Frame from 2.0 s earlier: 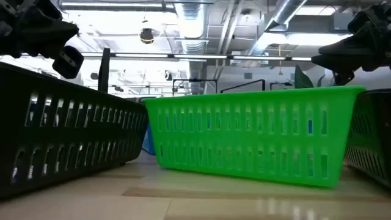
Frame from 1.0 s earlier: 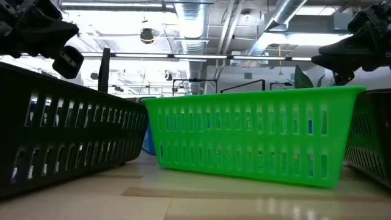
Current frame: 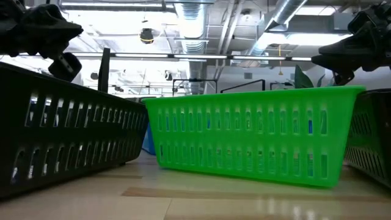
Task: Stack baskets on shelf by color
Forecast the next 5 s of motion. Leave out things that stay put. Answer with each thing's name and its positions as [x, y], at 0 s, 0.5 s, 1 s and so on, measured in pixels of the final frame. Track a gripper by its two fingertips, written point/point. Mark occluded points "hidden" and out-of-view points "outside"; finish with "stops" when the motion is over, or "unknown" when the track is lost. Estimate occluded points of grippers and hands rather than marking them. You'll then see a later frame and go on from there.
robot's left gripper: [80, 31]/[80, 31] [97, 38]/[96, 35] [101, 29]/[97, 13] [97, 4]/outside outside [117, 5]/outside [121, 19]/outside stops
robot's right gripper: [319, 52]/[311, 61] [319, 52]/[311, 61] [316, 31]/[309, 45] outside/[310, 8] outside [307, 16]/[315, 28] [329, 66]/[336, 68] [317, 93]/[316, 96] [332, 122]/[328, 122] [354, 115]/[370, 114] [345, 125]/[364, 124]

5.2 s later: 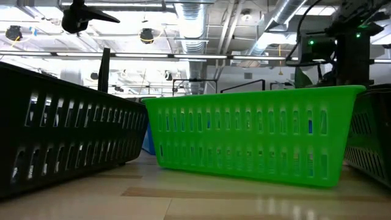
blue slotted basket: [318, 128] [321, 114] [324, 100] [282, 97] [241, 95] [225, 99] [227, 114] [227, 122] stops
robot's left gripper: [121, 21]/outside [121, 21]/outside [121, 20]/outside [123, 18]/outside [124, 17]/outside [125, 15]/outside [125, 15]/outside [125, 14]/outside [126, 14]/outside [127, 13]/outside [126, 17]/outside
robot's right gripper: [342, 130]/[361, 131] [352, 134]/[354, 134] [319, 94]/[320, 95] [277, 68]/[278, 69] [250, 95]/[252, 97] [244, 103]/[245, 104] [244, 104]/[249, 108] [233, 82]/[245, 93] [230, 60]/[242, 73] [200, 51]/[208, 64] [195, 64]/[201, 73]

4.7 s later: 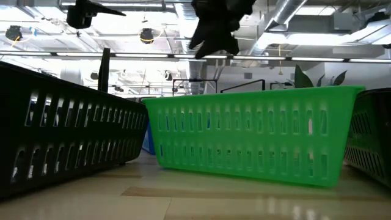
green slotted basket: [250, 135] [250, 135] [250, 135] [250, 135] [302, 89] [272, 136] stops
black slotted basket: [376, 136] [376, 136] [376, 136] [376, 136] [381, 132] [387, 136] stops
blue slotted basket: [176, 131] [176, 131] [176, 131] [176, 131] [176, 131] [179, 112] [208, 46] [225, 40] [224, 76] [225, 92] [225, 95]
robot's left gripper: [127, 14]/outside [124, 18]/outside [121, 20]/outside [122, 19]/outside [122, 19]/outside [122, 20]/outside [121, 18]/outside [124, 23]/outside [125, 26]/[134, 3] stops
robot's right gripper: [190, 46]/[196, 57] [196, 51]/[201, 66] [173, 66]/[170, 76] [172, 96]/[170, 101] [197, 138]/[194, 136] [185, 101]/[185, 101] [216, 35]/[215, 36] [231, 36]/[231, 36] [234, 72]/[233, 72] [235, 89]/[235, 89] [237, 92]/[236, 92]

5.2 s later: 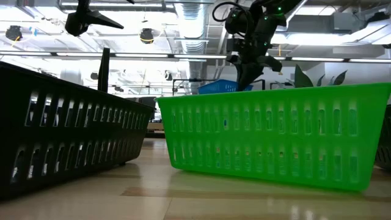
blue slotted basket: [225, 95] [226, 100] [229, 103] hidden hidden hidden hidden hidden hidden [224, 100] hidden
robot's left gripper: [125, 27]/[134, 4] [125, 27]/[134, 4] [125, 27]/[134, 4] [125, 27]/[134, 4] [125, 27]/[134, 5] [125, 27]/[134, 5] [125, 27]/[134, 5] [125, 27]/[134, 5] [125, 27]/[134, 5] [121, 27]/[131, 2] [104, 36]/[116, 10]
robot's right gripper: [237, 92]/[236, 92] [240, 96]/[238, 95] [239, 96]/[236, 95] [241, 90]/[232, 87] [238, 106]/[229, 104] [231, 95]/[224, 92] [229, 100]/[223, 98] [229, 111]/[224, 108] [230, 111]/[228, 110] [221, 79]/[214, 75] [224, 81]/[216, 79]

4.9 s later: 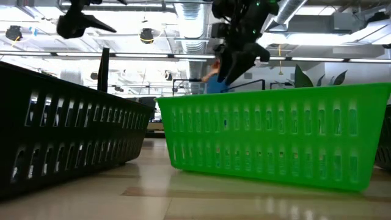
black slotted basket: [62, 130] [62, 130] [62, 130] [65, 130] [68, 130] [71, 130] [71, 130] [73, 130] stops
robot's left gripper: [115, 31]/[125, 6] outside outside outside outside [14, 47]/[24, 7] [21, 47]/[31, 8] [21, 47]/[31, 8] [22, 46]/[32, 6] [19, 46]/[28, 6] [33, 48]/[44, 11]
robot's right gripper: [225, 84]/[217, 82] [224, 63]/[215, 66] outside/[192, 6] [148, 9]/[157, 30] [122, 69]/[135, 81] [127, 103]/[141, 109] [126, 100]/[137, 109] [127, 103]/[138, 110] [126, 101]/[136, 110] [188, 71]/[185, 78] [241, 110]/[243, 110]

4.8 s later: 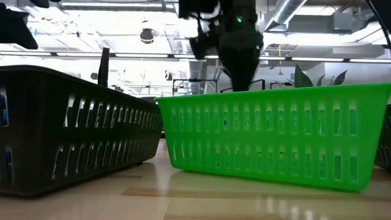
green slotted basket: hidden hidden hidden [244, 89] [176, 10] [175, 70] hidden hidden hidden hidden hidden
robot's left gripper: [33, 47]/[44, 9] [35, 48]/[45, 11] [41, 49]/[52, 13] [43, 49]/[55, 14] [52, 56]/[67, 25] [61, 66]/[78, 41] [60, 67]/[78, 43] [59, 68]/[76, 43] [57, 68]/[72, 43] [61, 66]/[76, 42] [65, 60]/[77, 32]
robot's right gripper: [240, 104]/[239, 105] [238, 116]/[245, 116] [243, 132]/[250, 131] [238, 85]/[239, 85] outside [185, 83]/[185, 83] [188, 107]/[187, 107] [191, 109]/[187, 107] [202, 72]/[201, 71] [274, 1]/[278, 13] outside

